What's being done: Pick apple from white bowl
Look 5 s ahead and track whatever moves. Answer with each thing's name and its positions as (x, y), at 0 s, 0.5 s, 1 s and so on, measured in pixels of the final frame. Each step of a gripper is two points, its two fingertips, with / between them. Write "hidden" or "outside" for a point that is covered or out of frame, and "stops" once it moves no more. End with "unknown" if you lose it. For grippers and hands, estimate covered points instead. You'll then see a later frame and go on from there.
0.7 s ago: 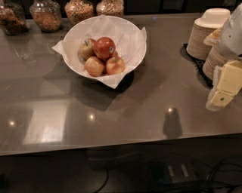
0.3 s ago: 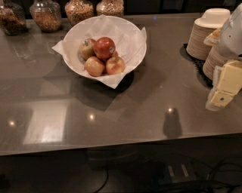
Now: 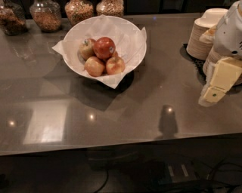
robot gripper with yellow fingers: (204, 104)/(201, 39) (178, 90)/(182, 31) (150, 75)/(161, 24) (127, 63)/(144, 19) (116, 59)/(133, 17) (112, 62)/(130, 22) (99, 64)/(118, 26) (95, 59)/(111, 29) (91, 53)/(103, 31) (88, 57)/(108, 31) (90, 56)/(110, 31)

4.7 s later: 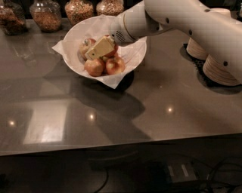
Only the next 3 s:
red apple with sticker: (107, 46) (106, 46) (105, 47) (105, 47) (104, 47) stops
robot gripper with yellow fingers: (88, 57)/(109, 32) (91, 56)/(110, 30) (93, 55)/(111, 29) (96, 55)/(112, 29) (98, 58)/(110, 32) (99, 59)/(111, 35) (101, 60)/(112, 38)

